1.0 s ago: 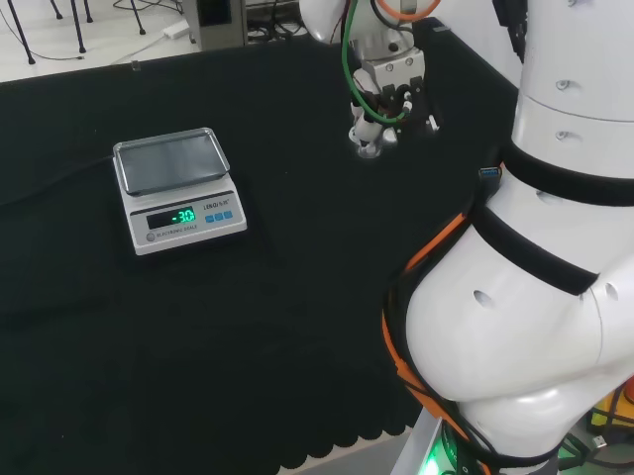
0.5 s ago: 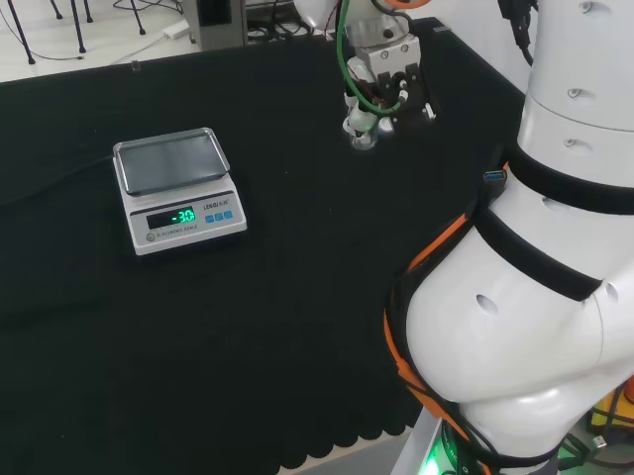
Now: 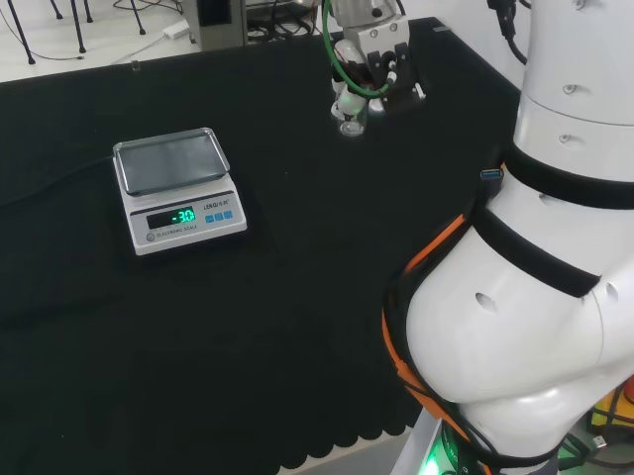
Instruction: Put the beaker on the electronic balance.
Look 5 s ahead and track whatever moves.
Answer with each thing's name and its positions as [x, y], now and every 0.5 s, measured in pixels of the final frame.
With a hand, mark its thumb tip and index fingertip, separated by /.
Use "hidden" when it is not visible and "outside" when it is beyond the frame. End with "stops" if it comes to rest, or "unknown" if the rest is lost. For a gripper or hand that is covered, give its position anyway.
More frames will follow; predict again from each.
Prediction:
clear glass beaker: [351, 109] [332, 98] [309, 100] [284, 100] [258, 98] [234, 103] [212, 112] [194, 123] [183, 136] [178, 141] [176, 139]
five-fingered robot hand: [337, 114]/[342, 94] [318, 105]/[323, 84] [297, 108]/[300, 86] [274, 108]/[275, 86] [248, 106]/[247, 85] [225, 111]/[221, 90] [203, 122]/[197, 100] [186, 133]/[177, 111] [175, 145]/[165, 125] [168, 149]/[158, 132] [164, 149]/[156, 133]

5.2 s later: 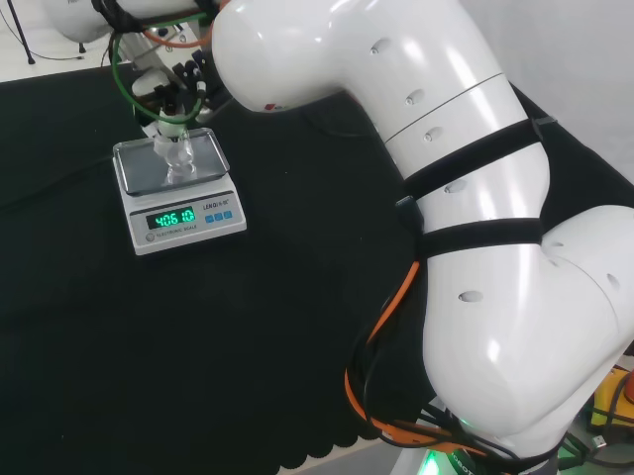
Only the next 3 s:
five-fingered robot hand: [162, 149]/[155, 134] [164, 150]/[155, 135] [164, 154]/[151, 134] [165, 155]/[145, 127] [169, 154]/[143, 115] [181, 142]/[157, 98] [191, 132]/[167, 84]

